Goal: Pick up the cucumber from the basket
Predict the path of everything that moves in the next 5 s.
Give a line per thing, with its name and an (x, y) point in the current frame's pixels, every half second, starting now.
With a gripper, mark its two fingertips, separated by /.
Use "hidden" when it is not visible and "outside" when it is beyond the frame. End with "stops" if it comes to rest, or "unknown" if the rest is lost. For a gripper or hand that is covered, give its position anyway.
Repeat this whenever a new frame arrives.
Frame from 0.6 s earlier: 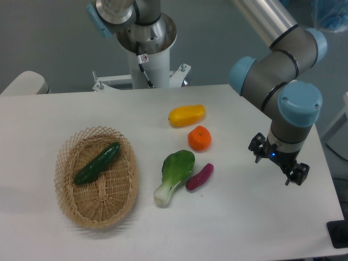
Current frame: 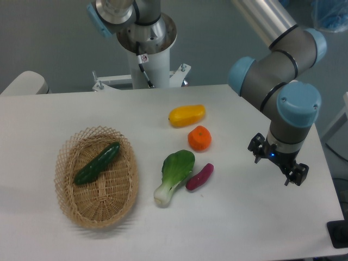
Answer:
green cucumber: (97, 164) (97, 164) (97, 164) (97, 164) (97, 164) (97, 164) (97, 164) (97, 164) (97, 164) (99, 170) (119, 176)
gripper: (287, 183)/(259, 162) (269, 183)/(241, 163) (217, 181)/(190, 162) (171, 164)/(147, 146) (140, 160)/(116, 143) (120, 159)/(97, 144) (114, 165)/(91, 151) (111, 167)/(88, 153) (108, 167)/(93, 157) (103, 169)/(94, 164) (122, 174)/(112, 170)

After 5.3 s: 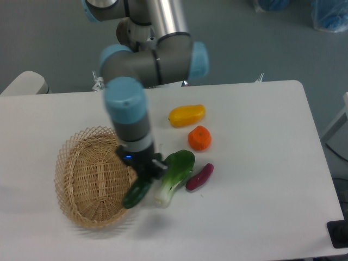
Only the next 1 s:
green cucumber: (143, 182) (205, 179) (252, 177)
gripper: (150, 180)/(140, 175) (214, 174)/(203, 169) (268, 177)/(257, 170)

